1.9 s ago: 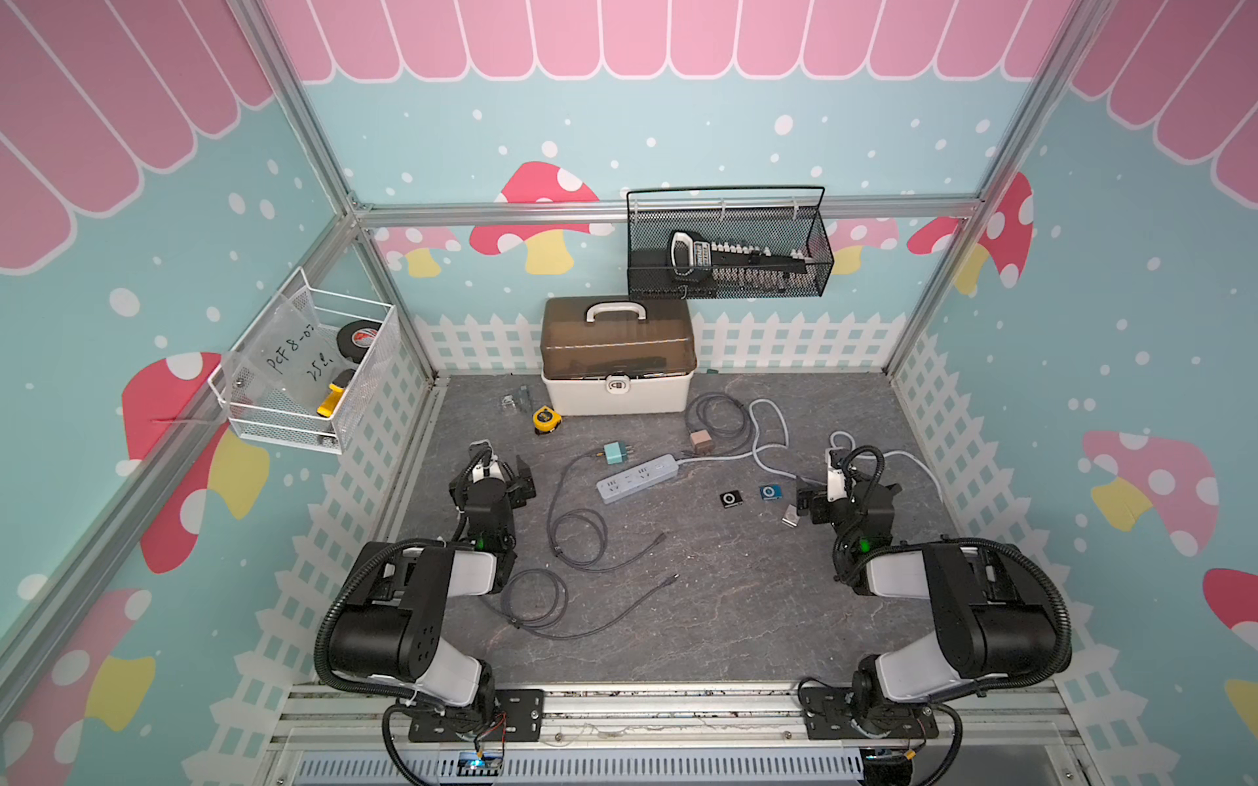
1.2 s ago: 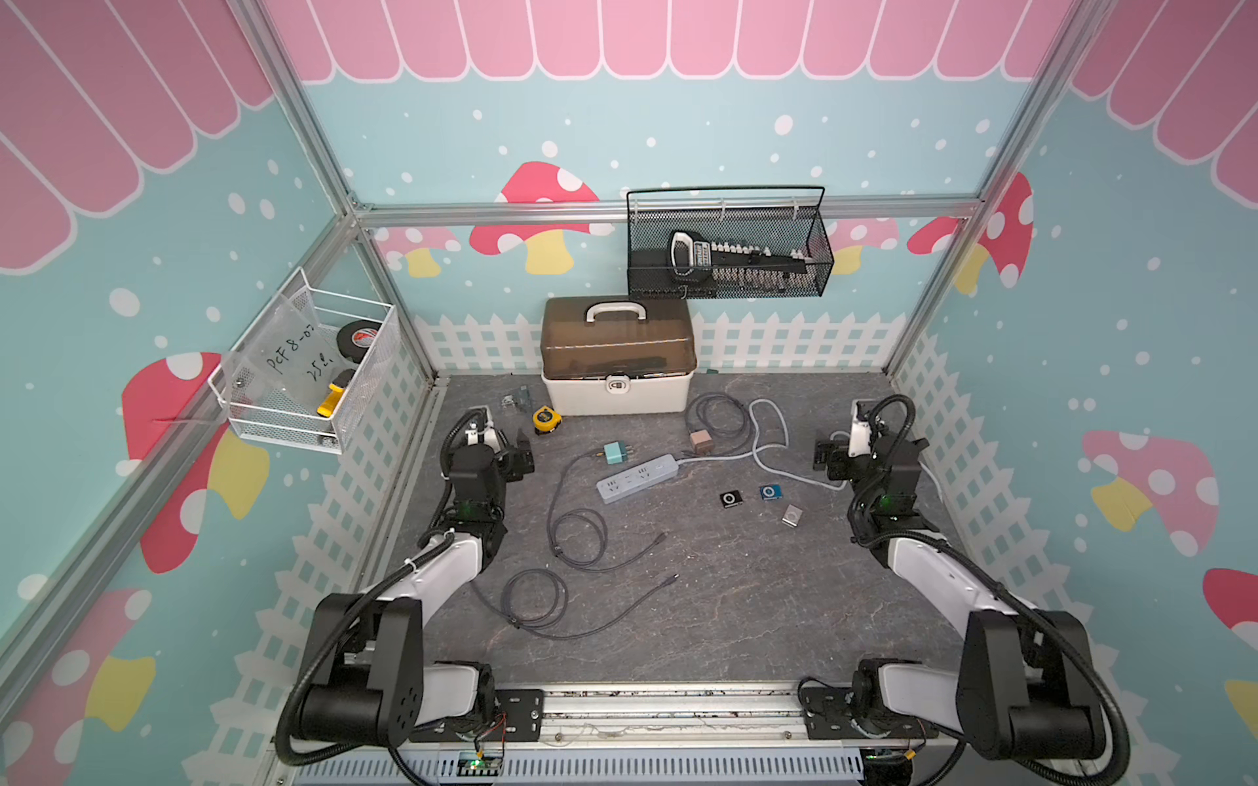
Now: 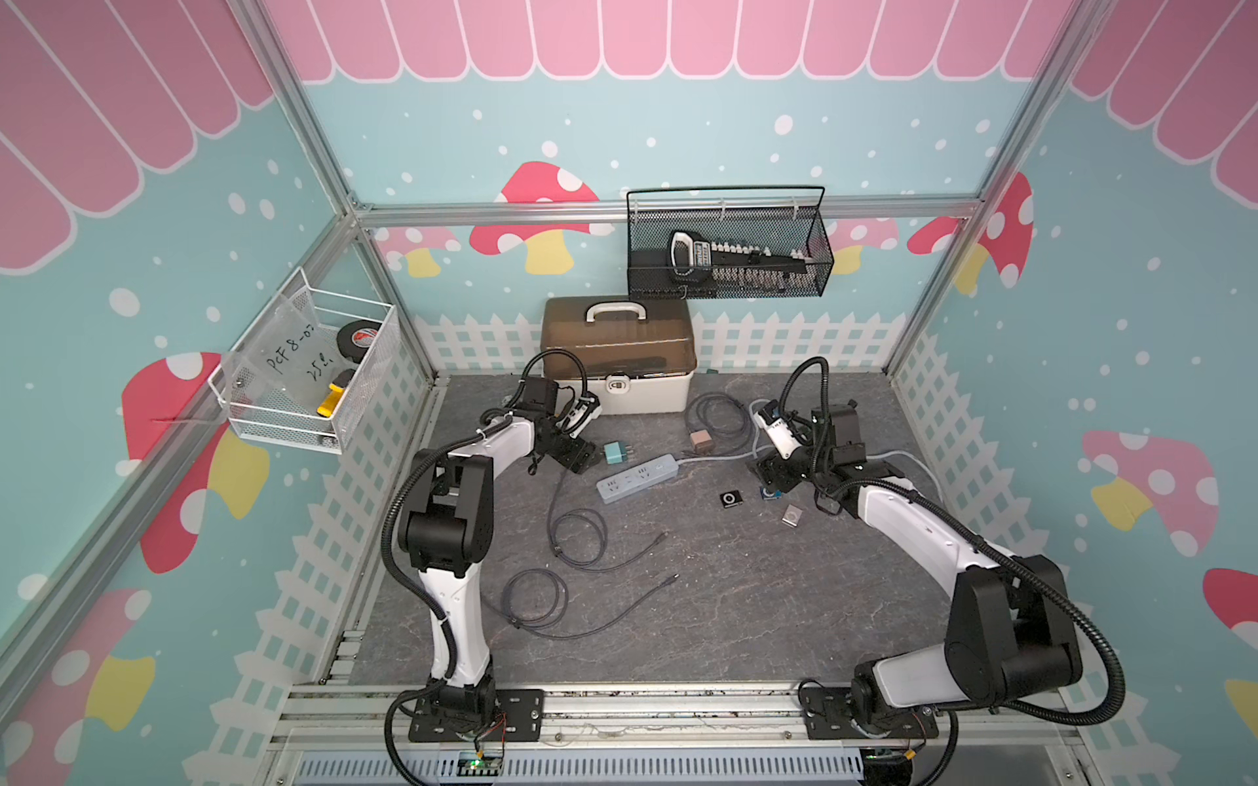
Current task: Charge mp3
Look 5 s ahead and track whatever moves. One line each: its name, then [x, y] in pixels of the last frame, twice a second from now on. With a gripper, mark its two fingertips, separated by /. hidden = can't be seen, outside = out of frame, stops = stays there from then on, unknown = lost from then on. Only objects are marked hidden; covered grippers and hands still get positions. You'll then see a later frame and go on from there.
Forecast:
teal charger plug: [613, 452] [613, 452] [613, 452] [617, 452] [619, 438] [634, 438] [655, 446] stops
gray charging cable: [586, 531] [586, 531] [586, 531] [586, 531] [589, 531] [599, 541] [612, 554] [614, 553] [617, 552] [627, 549] [631, 544]
robot's left gripper: [574, 442]/[597, 459] [582, 448]/[600, 463] [585, 451]/[594, 459] [592, 461]/[594, 464] [592, 461]/[593, 461] [610, 451]/[611, 452] [631, 465]/[632, 465] [639, 472]/[640, 472] [636, 462]/[645, 468] [639, 442]/[658, 451] [646, 440]/[668, 448]
robot's right gripper: [749, 464]/[778, 443] [738, 453]/[764, 431] [737, 457]/[760, 434] [736, 461]/[757, 438] [726, 461]/[745, 436] [691, 470]/[704, 435] [672, 470]/[680, 436] [668, 464]/[672, 435] [670, 451]/[672, 441] stops

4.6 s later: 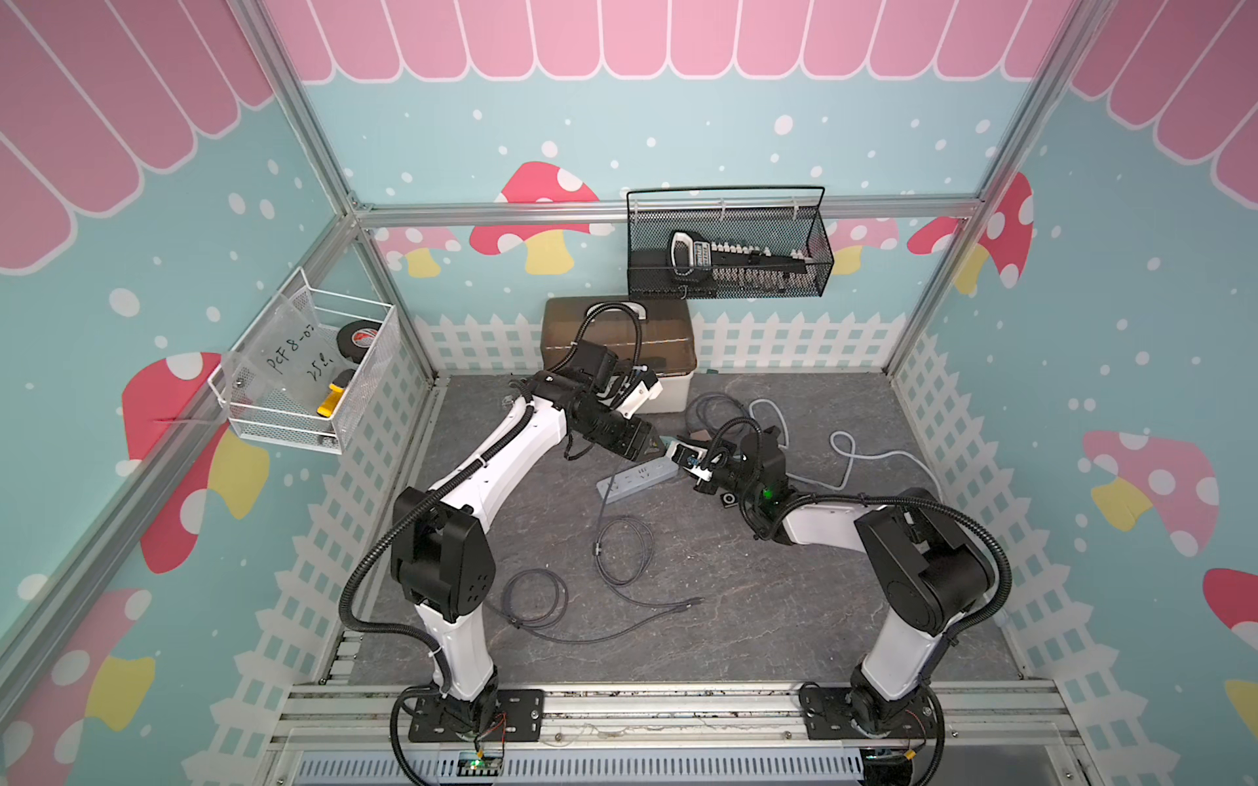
teal charger plug: [666, 448] [662, 438] [656, 438] [650, 438] [628, 463] [625, 468] stops
robot's left gripper: [641, 443]/[661, 452] [649, 438]/[670, 445] [659, 439]/[670, 443] [649, 429]/[660, 435] [615, 458]/[624, 467] [615, 456]/[622, 467] [617, 464]/[624, 475] stops
robot's right gripper: [674, 450]/[679, 440] [671, 447]/[677, 437] [669, 447]/[675, 437] [674, 462]/[696, 431] [704, 487]/[724, 456] [712, 496]/[732, 465] stops

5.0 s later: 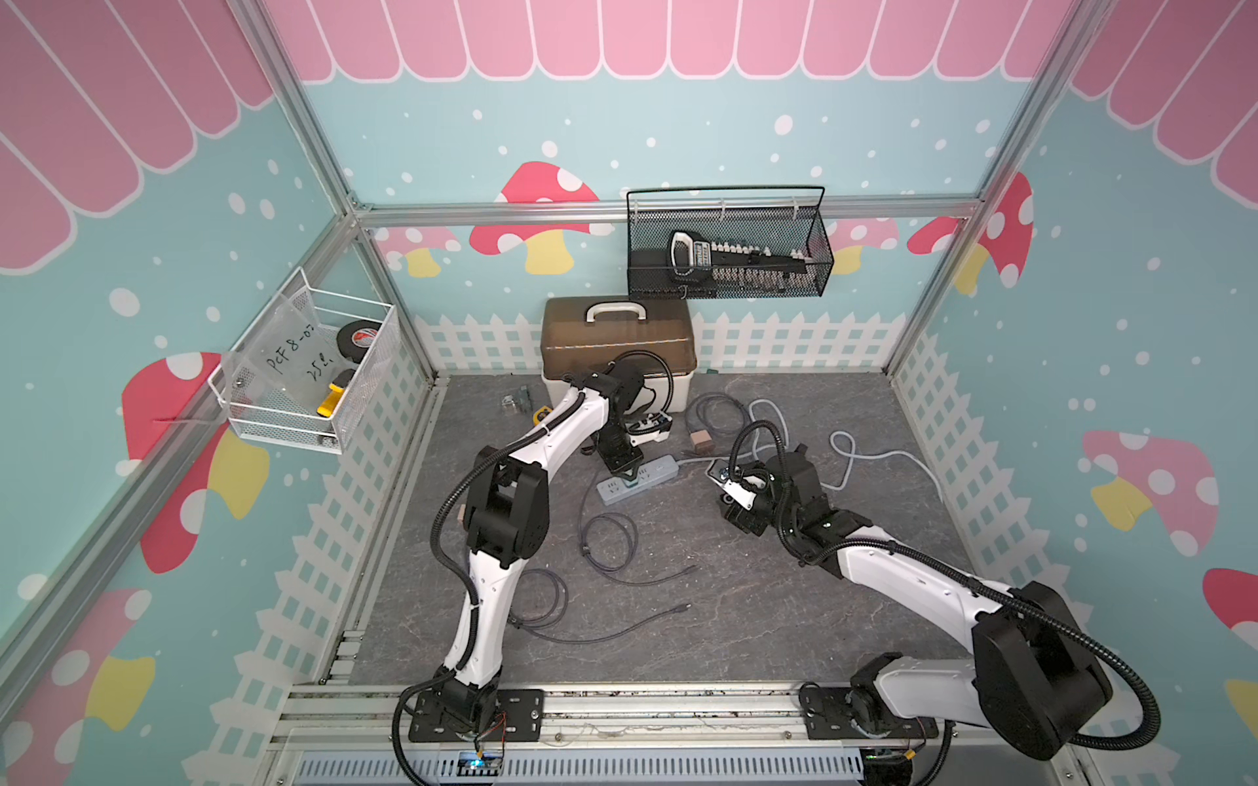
robot's left gripper: [622, 470]/[628, 480] [621, 470]/[628, 480] [621, 469]/[629, 479] [621, 461]/[636, 481] [616, 441]/[643, 471] [600, 411]/[633, 436] [576, 415]/[609, 431] [580, 416]/[606, 428] [583, 427]/[604, 437] [603, 471]/[616, 480] [651, 524]/[661, 542]
robot's right gripper: [720, 501]/[740, 471] [720, 499]/[741, 470] [720, 498]/[741, 469] [716, 502]/[739, 470] [715, 540]/[723, 505] [711, 574]/[707, 542] [700, 579]/[692, 554] [694, 573]/[688, 559] [690, 564]/[689, 562] [693, 562]/[693, 561] [696, 526]/[696, 525]

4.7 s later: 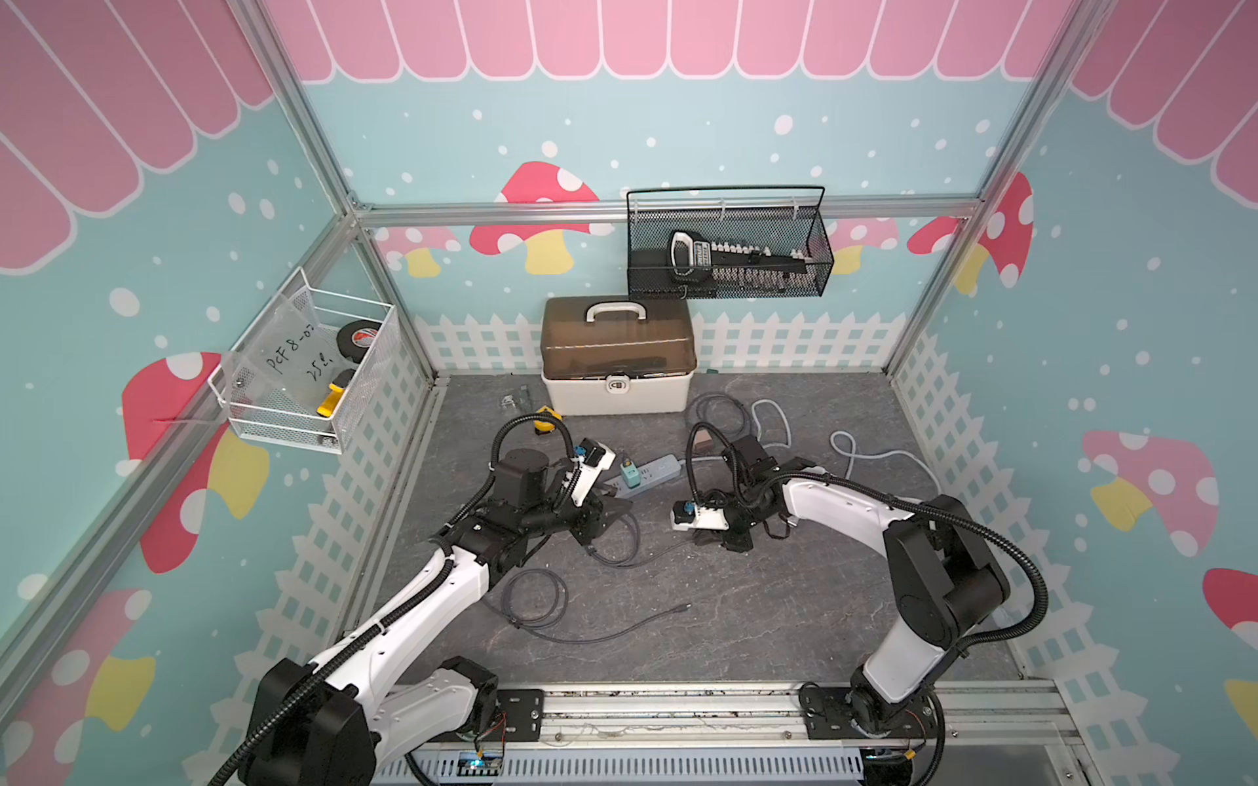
robot's left gripper: [618, 493]/[630, 505] [669, 537]/[680, 558] [681, 528]/[694, 552] [677, 531]/[687, 556] [689, 524]/[698, 544] [698, 530]/[698, 530] [692, 524]/[698, 540] [694, 536]/[694, 537] stops
robot's right gripper: [698, 543]/[698, 541] [698, 524]/[698, 523] [704, 528]/[703, 526] [706, 533]/[705, 531] [707, 534]/[706, 533] [708, 533]/[708, 532] [707, 532]/[707, 531] [704, 532]/[704, 531] [720, 533]/[720, 514] [716, 530]/[716, 511] [706, 537]/[705, 520]

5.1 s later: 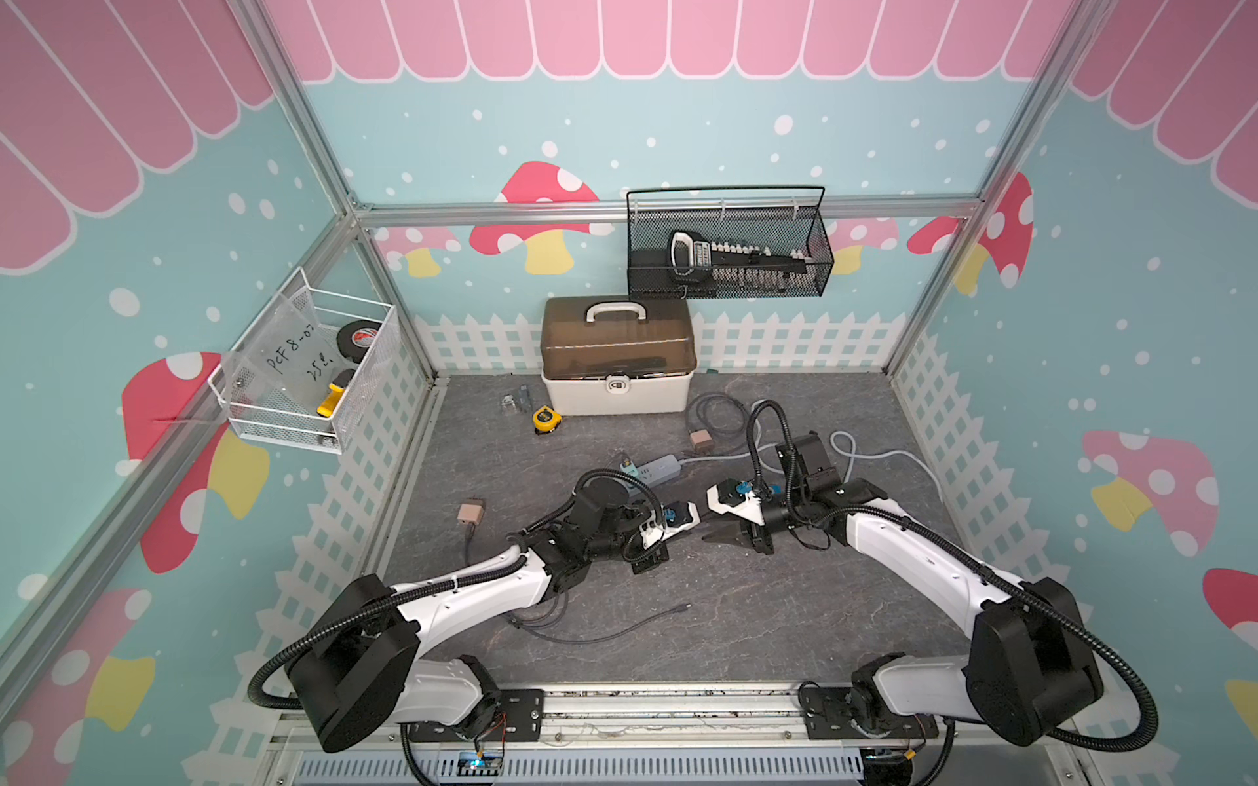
gray charging cable: [627, 533] [627, 533] [627, 533] [627, 533] [627, 533] [624, 532] [615, 529] [605, 524] [599, 520] stops
robot's left gripper: [687, 531]/[687, 532] [687, 526]/[690, 536] [692, 522]/[696, 535] [688, 519]/[693, 531] [695, 522]/[698, 529] [696, 525]/[697, 526] [671, 503]/[671, 504] [652, 484]/[653, 485] [636, 469]/[637, 471] stops
robot's right gripper: [704, 538]/[703, 523] [702, 530]/[702, 529] [703, 529]/[702, 528] [704, 522]/[703, 520] [705, 525]/[705, 523] [705, 529]/[705, 520] [725, 502]/[735, 484] [747, 493]/[770, 500] [729, 484]/[746, 504] [731, 492]/[746, 512] [725, 482]/[738, 502]

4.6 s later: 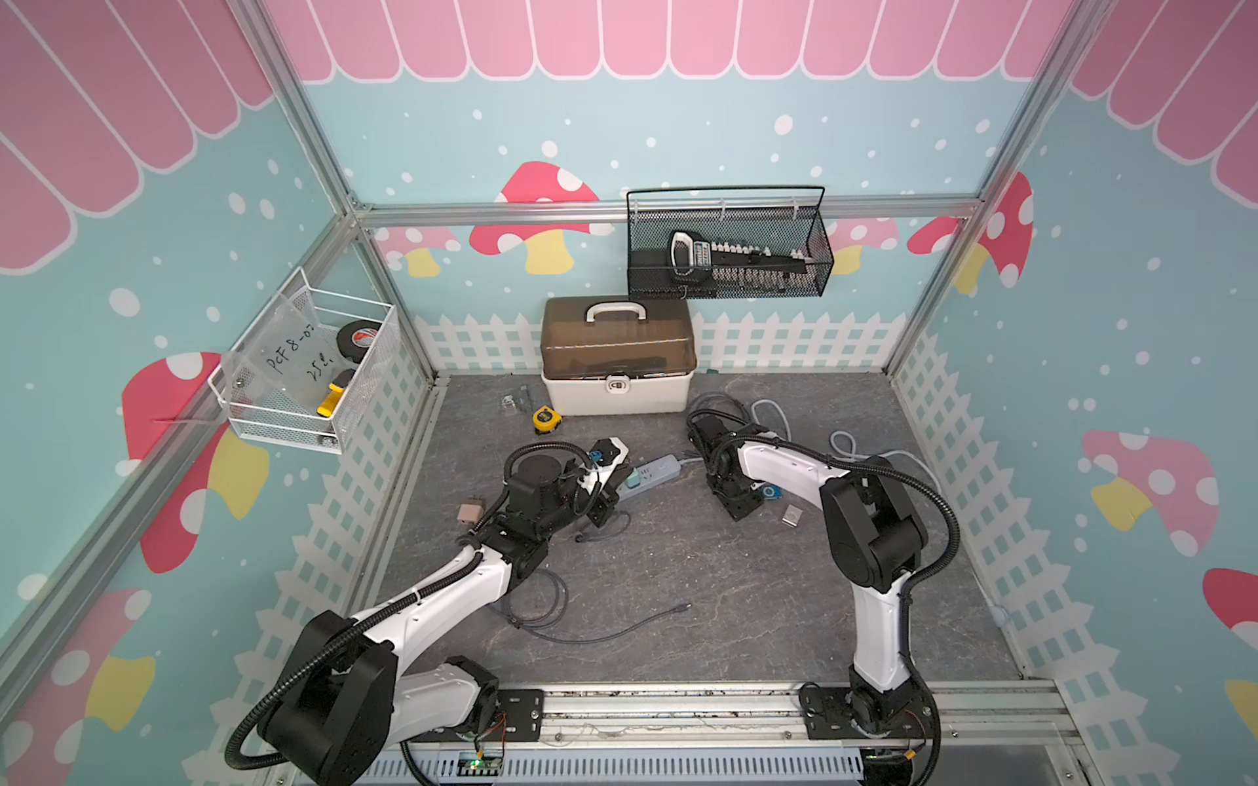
gray charging cable: [596, 519] [595, 519] [594, 519] [592, 519] [592, 520] [592, 521] [594, 521] [598, 523] [605, 527] [615, 528] [623, 526]
robot's left gripper: [628, 468]/[630, 470] [626, 468]/[628, 469] [624, 467]/[625, 469] [621, 469]/[622, 470] [613, 470]/[614, 471] [618, 468]/[620, 470] [622, 469]/[624, 470] [633, 477]/[634, 479] [656, 501]/[656, 502] [674, 518]/[675, 519] [683, 505]/[683, 506]
robot's right gripper: [731, 492]/[745, 512] [724, 484]/[737, 503] [725, 495]/[736, 507] [726, 507]/[736, 511] [702, 531]/[713, 528] [695, 535]/[716, 529] [698, 532]/[708, 529] [712, 543]/[721, 539] [721, 518]/[731, 513] [711, 495]/[720, 490] [709, 497]/[717, 492]

